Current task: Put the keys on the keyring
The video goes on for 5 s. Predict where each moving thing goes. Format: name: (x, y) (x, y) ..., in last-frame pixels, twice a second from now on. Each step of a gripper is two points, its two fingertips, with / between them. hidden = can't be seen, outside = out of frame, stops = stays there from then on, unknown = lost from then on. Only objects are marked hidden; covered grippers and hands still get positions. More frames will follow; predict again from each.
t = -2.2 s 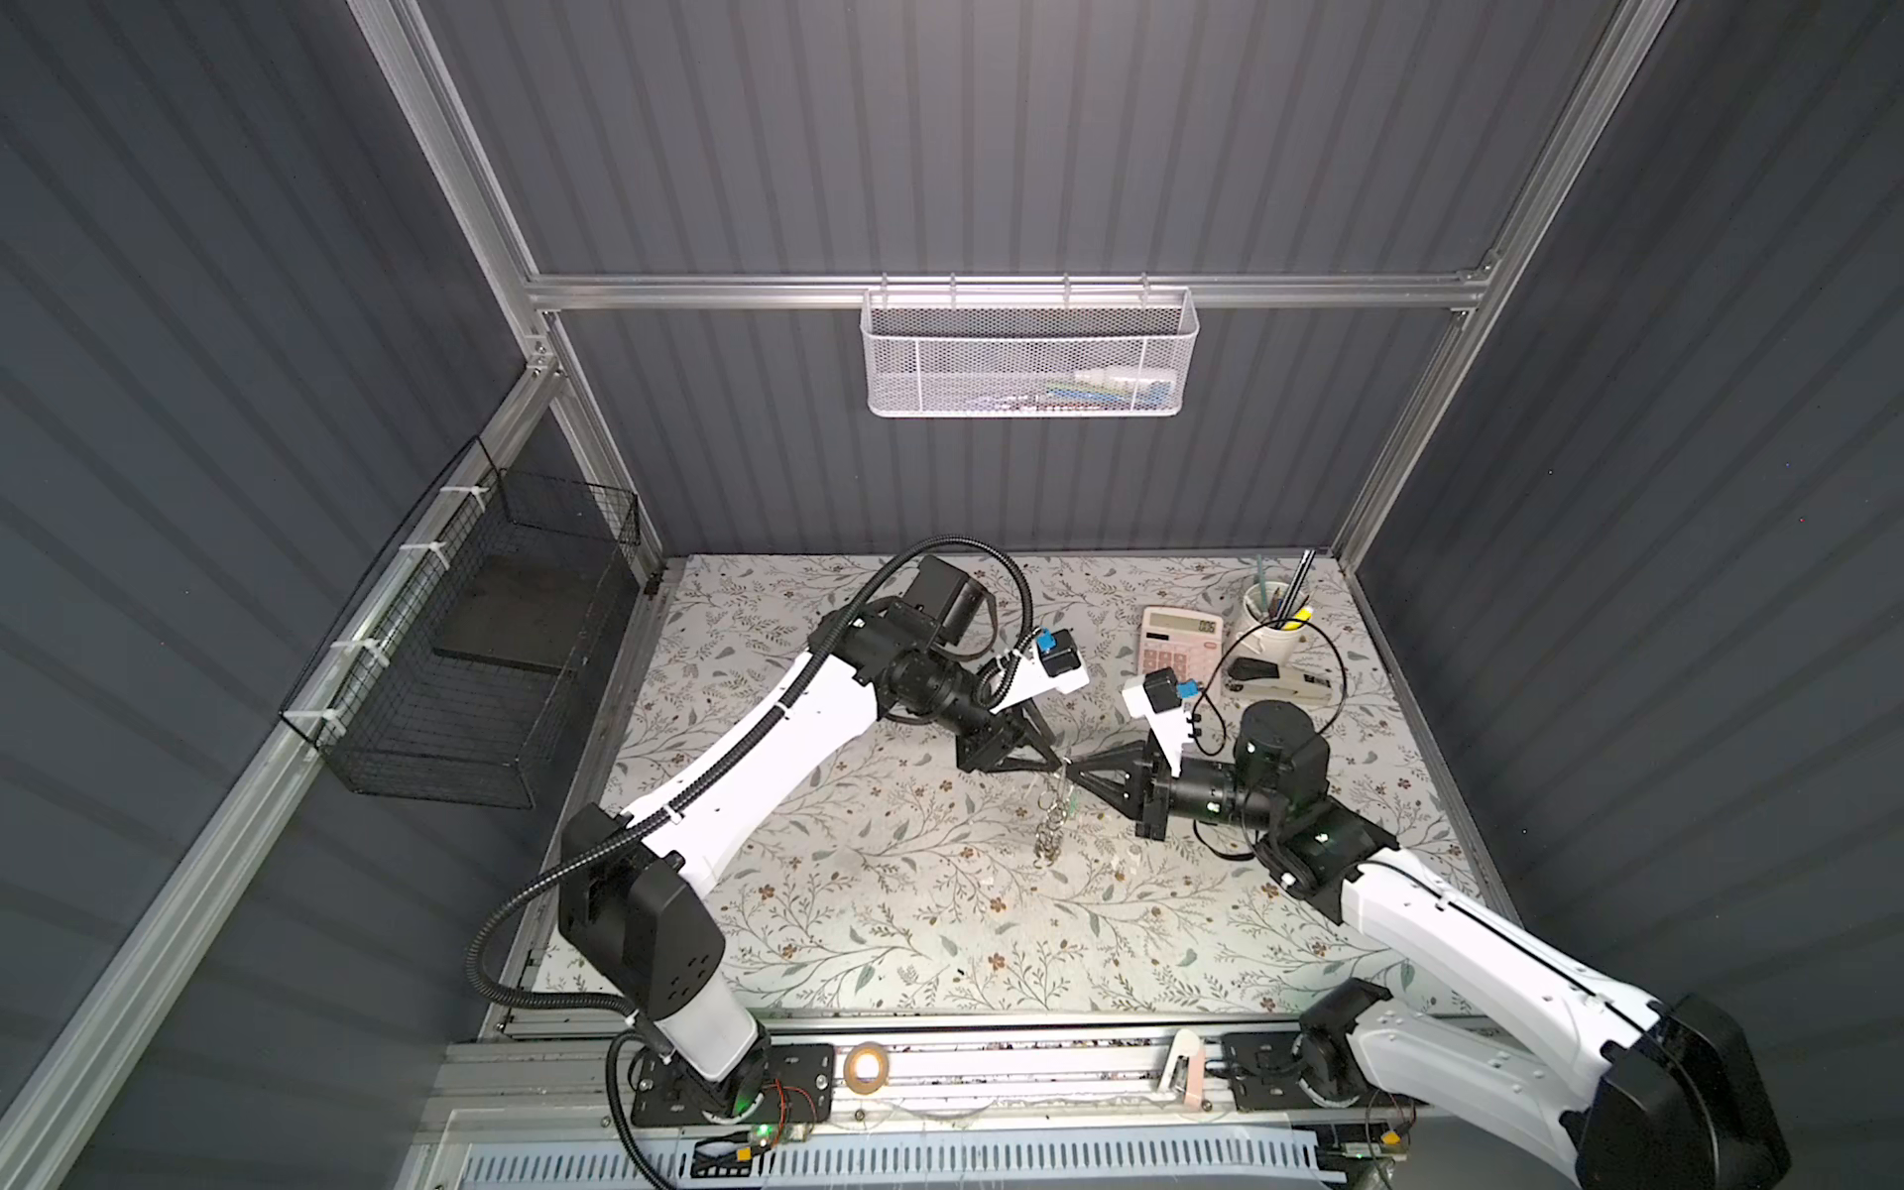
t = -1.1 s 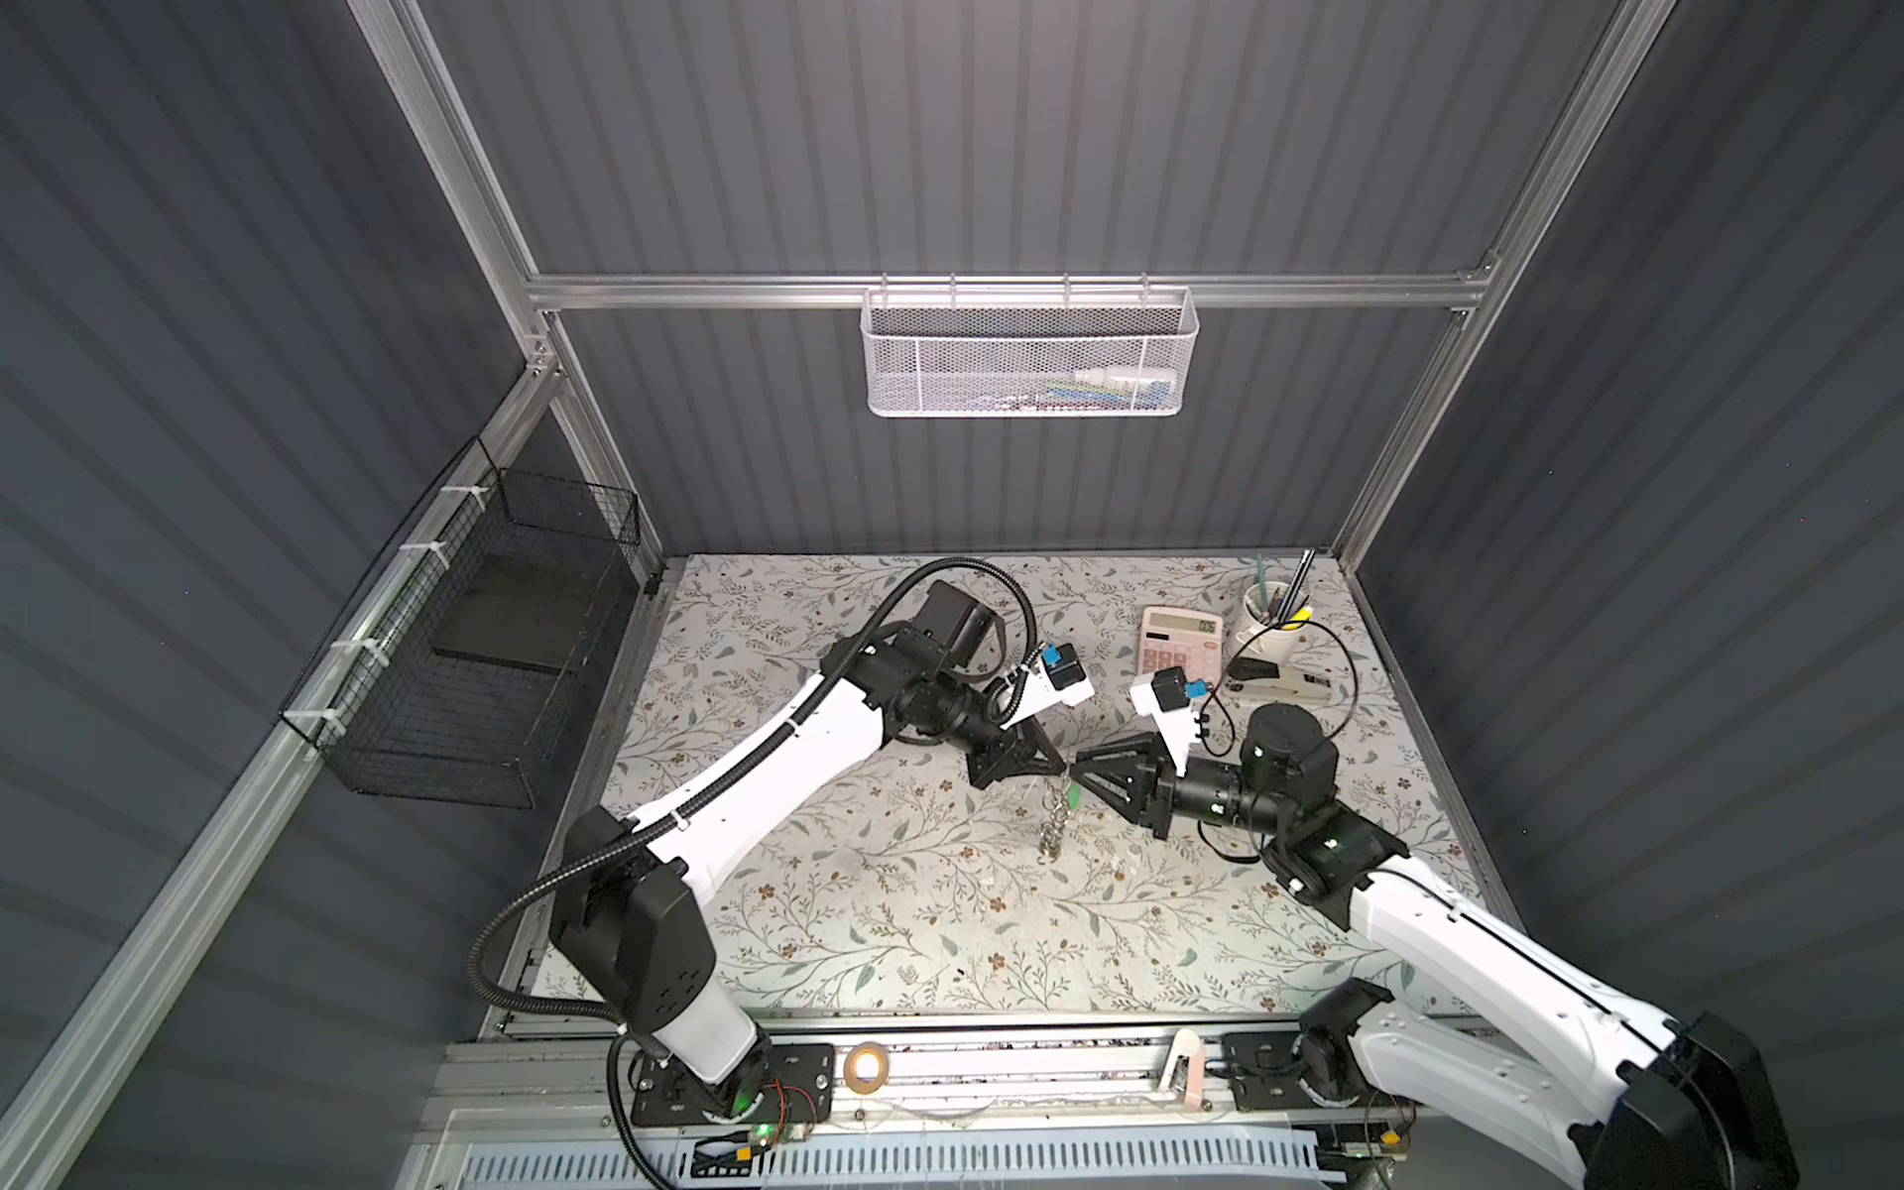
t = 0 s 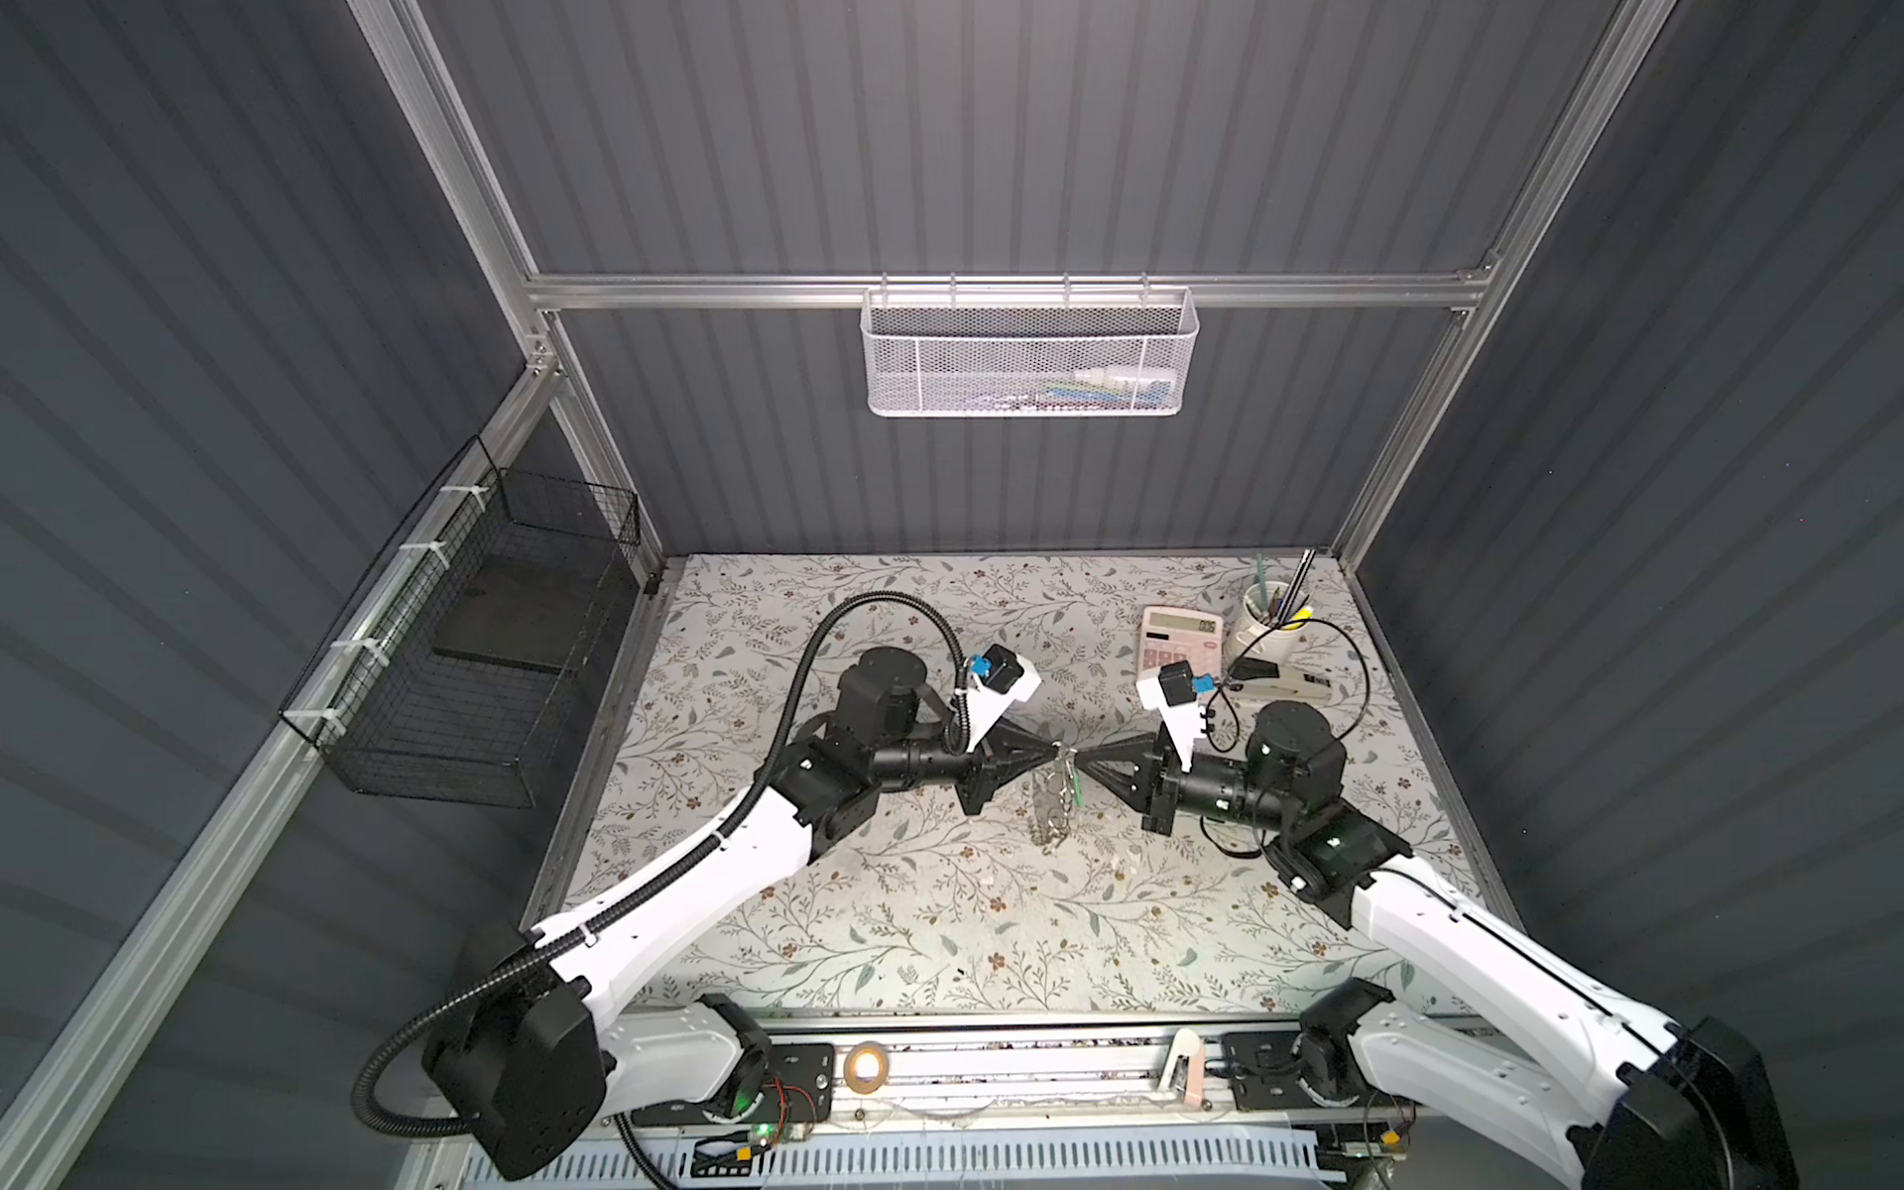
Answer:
robot's left gripper: (1054, 750)/(1054, 750) (1066, 738)/(1066, 738) (1074, 729)/(1074, 730) (1070, 738)/(1070, 738) (1068, 739)/(1068, 739) (1082, 744)/(1082, 744) (1088, 748)/(1088, 748) (1087, 746)/(1087, 746) (1045, 722)/(1061, 744) (1039, 705)/(1052, 735) (1053, 744)/(1059, 767)
robot's right gripper: (1076, 759)/(1077, 758) (1074, 749)/(1074, 749) (1074, 745)/(1075, 743) (1097, 730)/(1106, 724) (1122, 723)/(1143, 713) (1112, 735)/(1126, 716) (1093, 749)/(1099, 739) (1091, 744)/(1092, 744) (1088, 752)/(1088, 751) (1070, 766)/(1070, 765) (1066, 772)/(1067, 771)

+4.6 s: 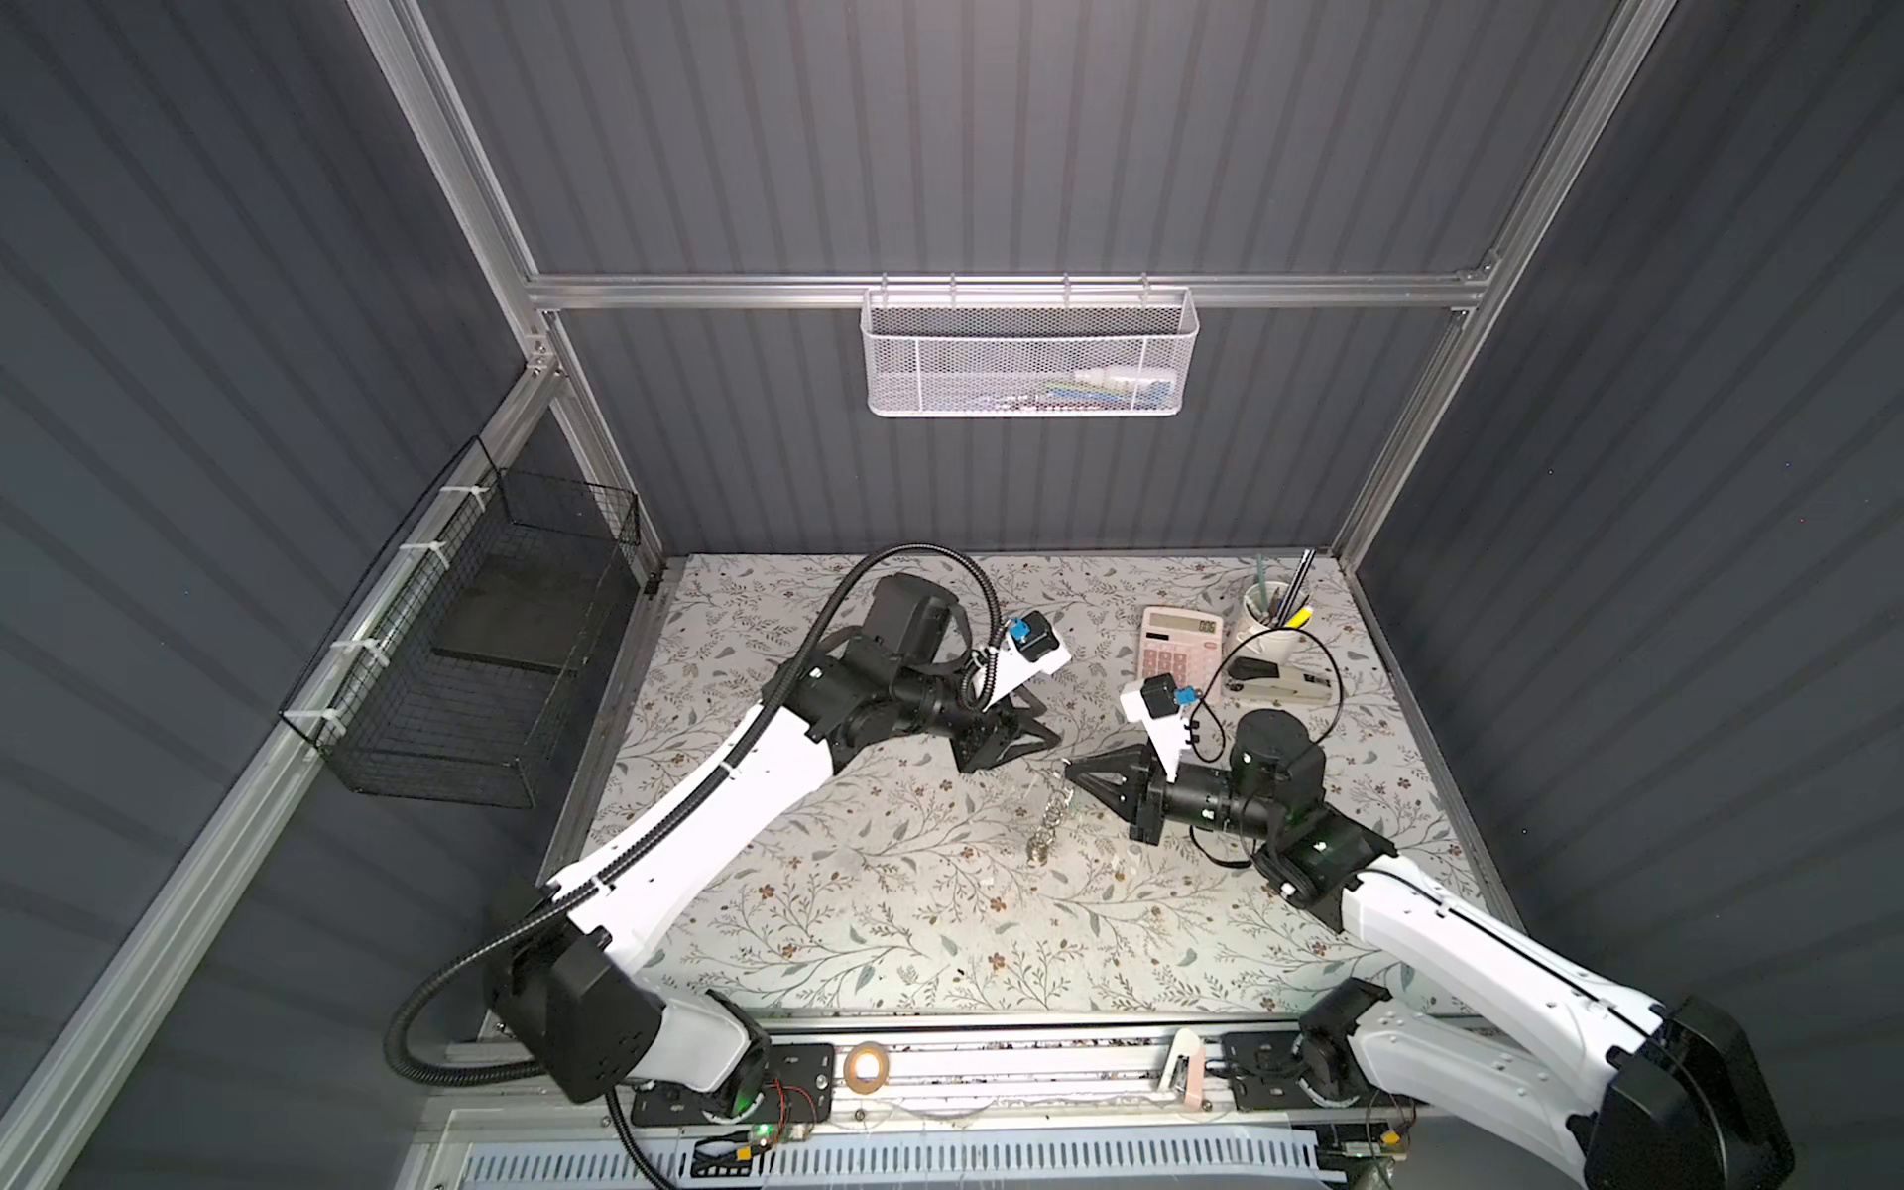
metal disc with keyrings: (1050, 818) (1050, 815) (1048, 815) (1049, 819) (1054, 825) (1060, 827) (1062, 815) (1055, 787) stops
robot's left gripper: (1043, 713)/(1054, 740) (1056, 752)/(1062, 775) (1061, 761)/(1063, 771) (1058, 765)/(1061, 773) (1058, 773)/(1060, 778) (1060, 786)/(1060, 786) (1062, 776)/(1062, 776) (1057, 753)/(1057, 753) stops
robot's right gripper: (1068, 769)/(1068, 768) (1066, 771)/(1066, 770) (1066, 772)/(1066, 771) (1065, 773)/(1066, 772) (1066, 774)/(1066, 773) (1066, 774)/(1071, 765) (1066, 765)/(1074, 750) (1066, 761)/(1072, 749) (1064, 760)/(1072, 748) (1096, 738)/(1114, 721) (1102, 736)/(1119, 719)

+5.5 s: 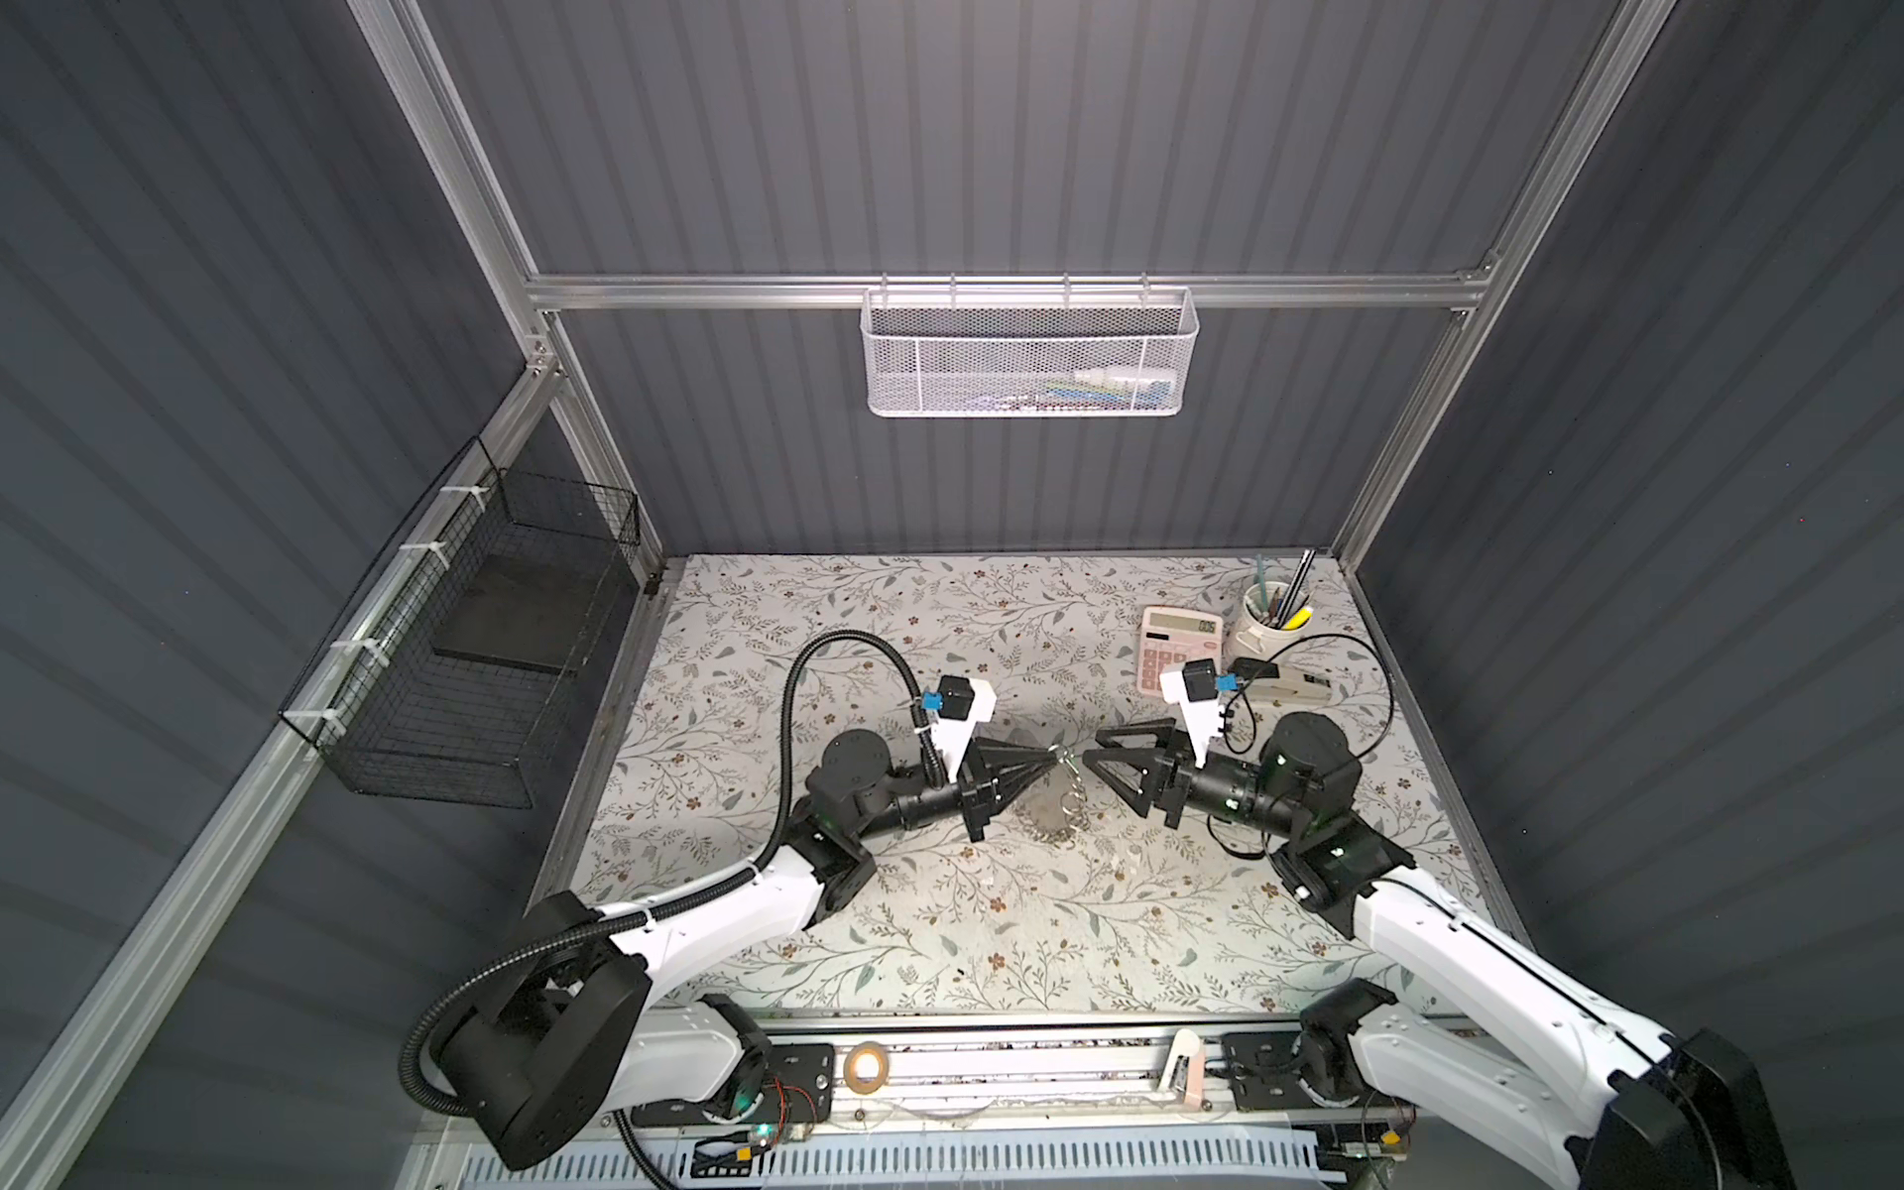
robot's right gripper: (1085, 756)/(1097, 735) (1079, 760)/(1083, 750) (1078, 760)/(1078, 759) (1082, 762)/(1090, 739) (1076, 765)/(1079, 752) (1069, 771)/(1070, 766) (1064, 759)/(1064, 757) (1068, 760)/(1075, 749) (1125, 723)/(1145, 712) (1095, 751)/(1105, 732) (1086, 763)/(1092, 747)

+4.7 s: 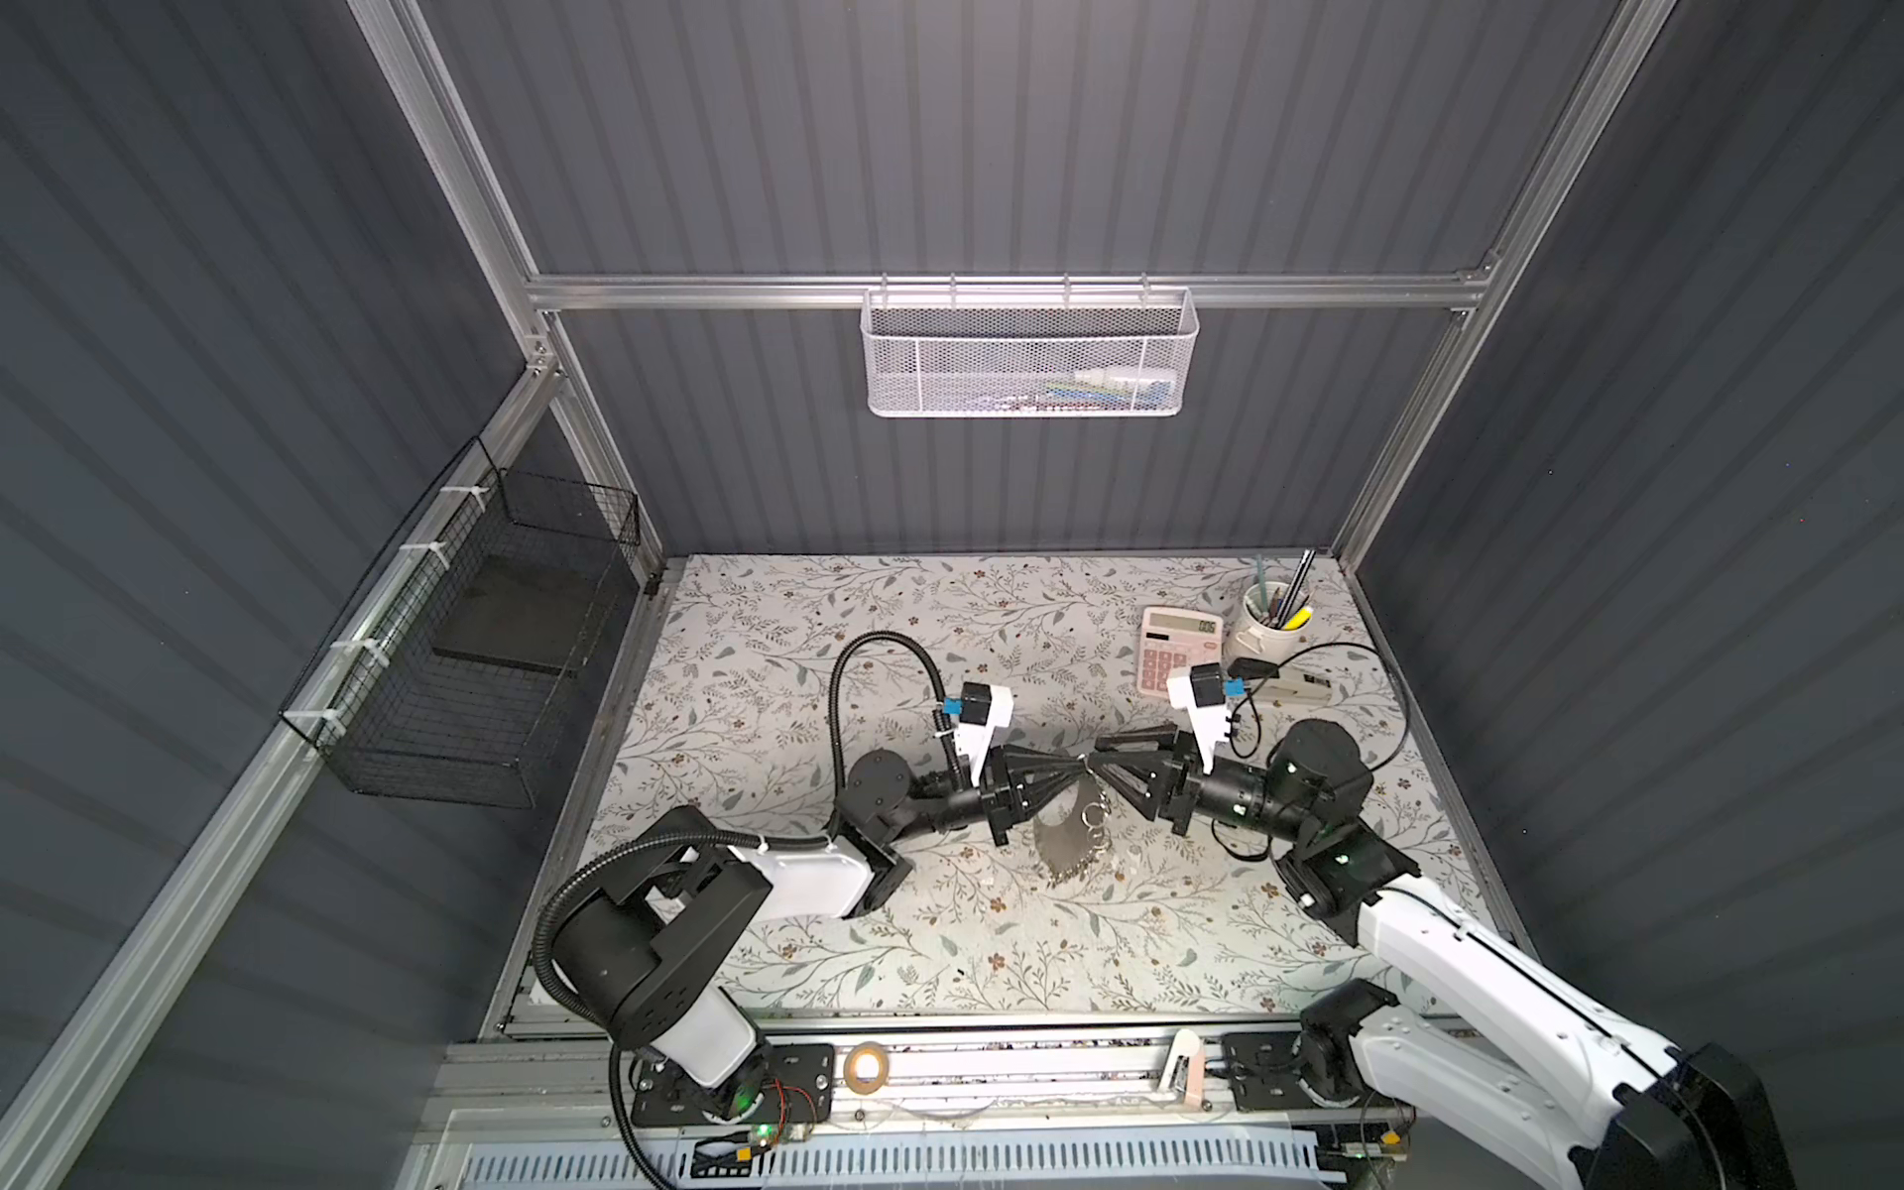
robot's left gripper: (1084, 768)/(1084, 768) (1084, 762)/(1084, 762) (1082, 760)/(1082, 760) (1057, 745)/(1073, 775) (1051, 739)/(1063, 780) (1053, 759)/(1058, 790) (1057, 765)/(1060, 784) (1061, 773)/(1063, 787) (1064, 783)/(1064, 783) (1056, 788)/(1056, 788) (1053, 771)/(1054, 771)
robot's right gripper: (1090, 759)/(1096, 742) (1084, 761)/(1089, 748) (1084, 756)/(1084, 755) (1080, 763)/(1081, 762) (1075, 773)/(1075, 772) (1072, 779)/(1072, 778) (1071, 781)/(1071, 779) (1071, 780)/(1071, 779) (1071, 781)/(1071, 780) (1070, 783)/(1075, 766) (1070, 777)/(1075, 764)

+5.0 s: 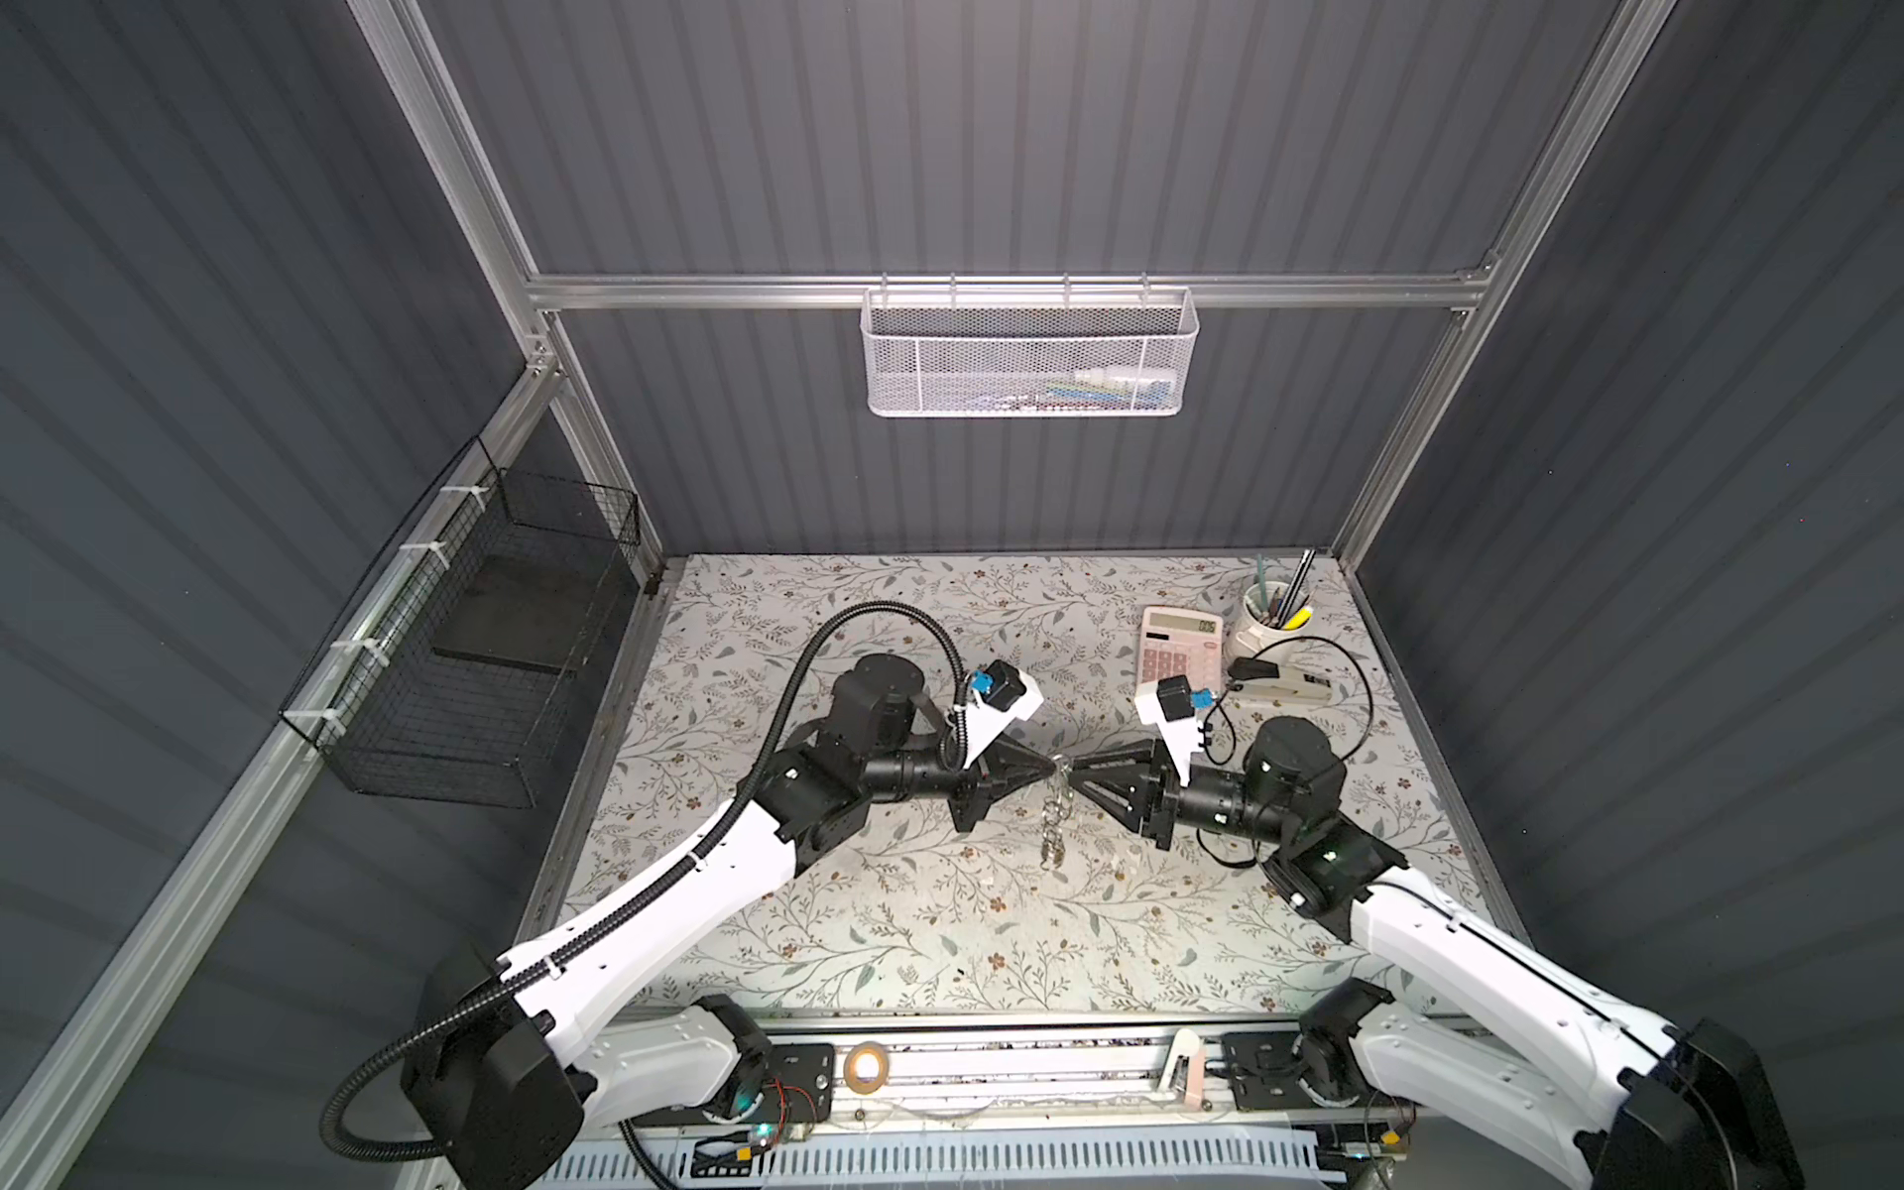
robot's left gripper: (1053, 770)/(1054, 770) (1061, 766)/(1062, 766) (1057, 761)/(1057, 761) (1055, 765)/(1055, 766) (1060, 776)/(1060, 776) (1063, 785)/(1063, 785) (1056, 774)/(1061, 787) (1020, 726)/(1033, 768) (1044, 757)/(1049, 786) (1056, 779)/(1059, 798) (1061, 794)/(1061, 797)
robot's right gripper: (1070, 778)/(1074, 765) (1069, 773)/(1069, 772) (1071, 759)/(1074, 753) (1109, 734)/(1128, 719) (1085, 767)/(1093, 744) (1071, 776)/(1072, 770) (1069, 778)/(1070, 777) stops

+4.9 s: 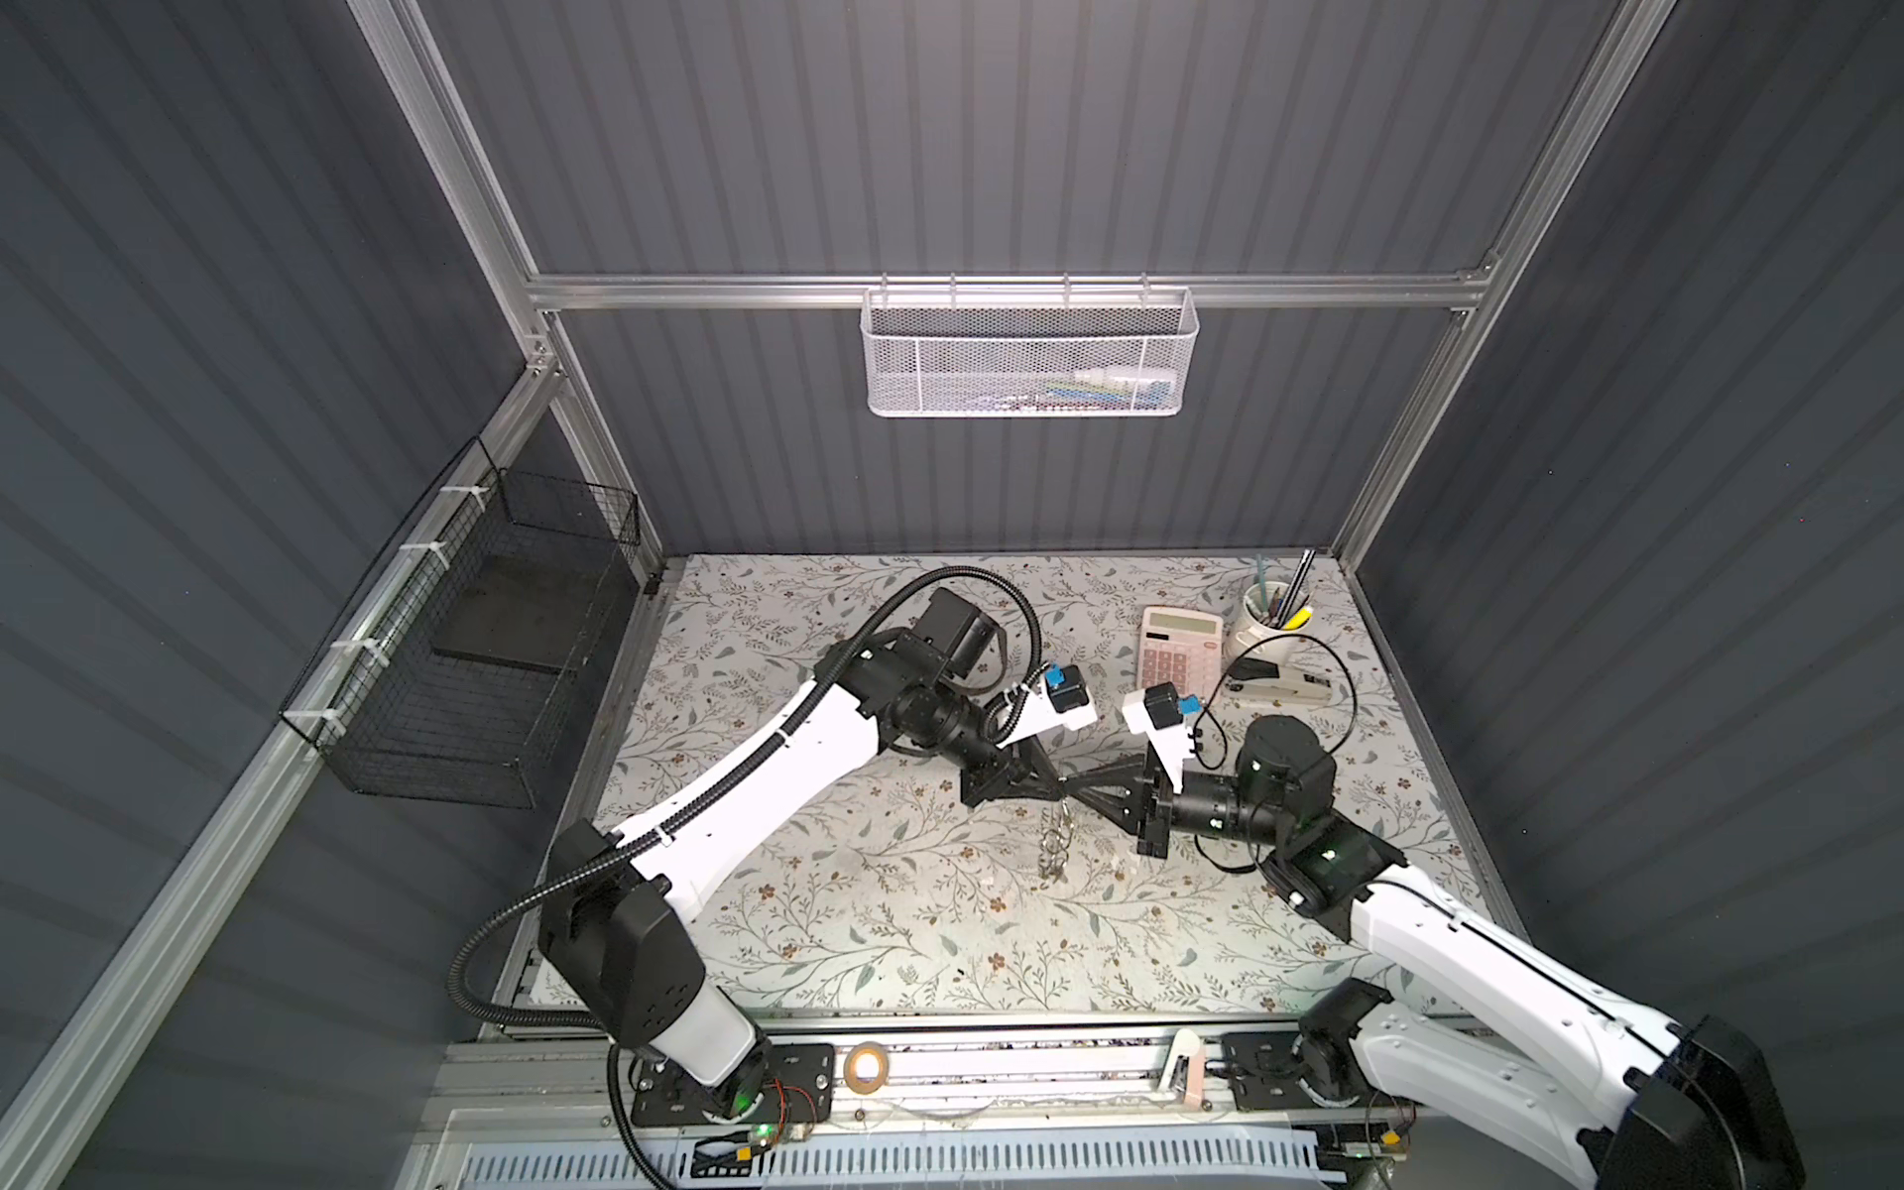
metal disc with keyrings: (1053, 836) (1058, 845) (1061, 836) (1074, 839) (1065, 804) (1041, 779) (1044, 766) (1056, 771) (1057, 776) (1066, 789) (1044, 791)
robot's left gripper: (1061, 792)/(1062, 797) (1060, 808)/(1060, 808) (1059, 791)/(1059, 791) (1066, 772)/(1066, 773) (1064, 753)/(1064, 753) (1051, 728)/(1051, 728) (1049, 718)/(1049, 718) (1054, 730)/(1054, 730) (1067, 734)/(1067, 734) (1062, 742)/(1062, 742) (1050, 747)/(1050, 747)
robot's right gripper: (1066, 785)/(1066, 784) (1067, 785)/(1074, 766) (1061, 781)/(1069, 762) (1063, 765)/(1072, 748) (1066, 748)/(1078, 733) (1064, 744)/(1077, 729) (1055, 765)/(1066, 751) (1070, 752)/(1090, 732) (1065, 758)/(1082, 740) stops

